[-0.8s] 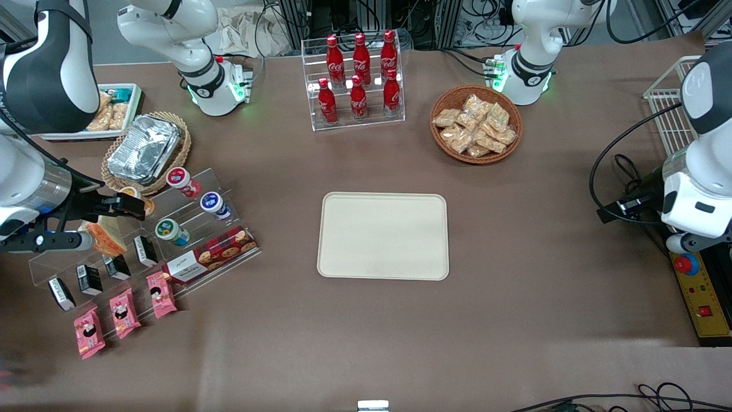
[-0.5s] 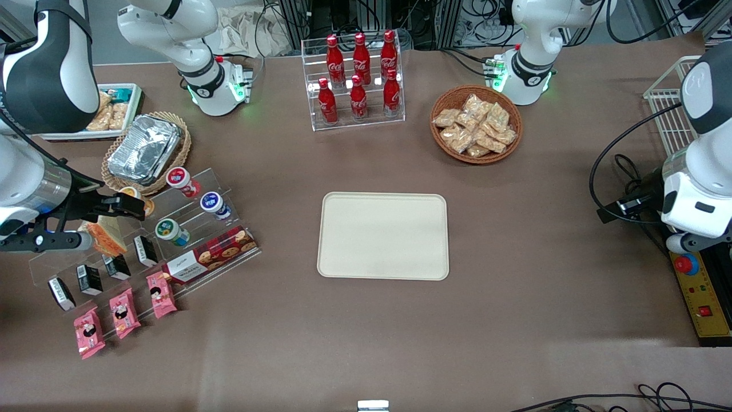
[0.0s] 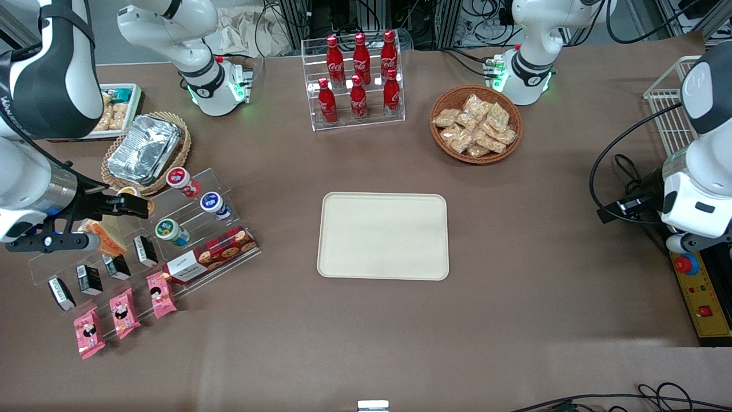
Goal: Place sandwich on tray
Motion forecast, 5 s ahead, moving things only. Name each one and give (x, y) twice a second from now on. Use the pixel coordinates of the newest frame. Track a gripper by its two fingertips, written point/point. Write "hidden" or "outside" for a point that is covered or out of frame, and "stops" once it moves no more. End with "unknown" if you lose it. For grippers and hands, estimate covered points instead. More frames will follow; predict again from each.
wrapped triangular sandwich: (103, 237) (103, 237) (103, 237) (103, 237) (103, 237) (103, 237) (101, 238) (101, 241) (170, 240) (281, 247) (341, 255)
gripper: (104, 216)/(146, 214) (88, 221)/(128, 214) (63, 233)/(102, 219) (71, 235)/(107, 220) (78, 237)/(113, 222) (80, 235)/(111, 221) (89, 233)/(104, 226) (70, 236)/(86, 227) (152, 238)/(164, 226) (263, 246)/(271, 232) (331, 259)/(336, 246)

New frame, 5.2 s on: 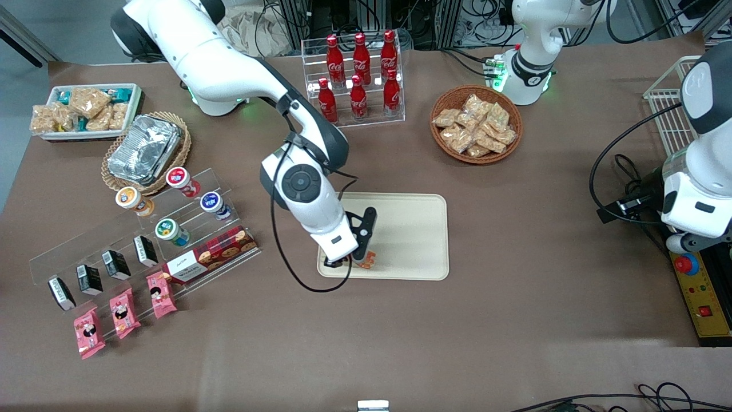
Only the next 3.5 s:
gripper: (343, 258)/(347, 246) (357, 254)/(360, 242) (355, 261)/(358, 244) (347, 271)/(356, 242) (284, 268)/(309, 241) (227, 232)/(265, 218) (150, 229)/(192, 223) (103, 229)/(145, 228)

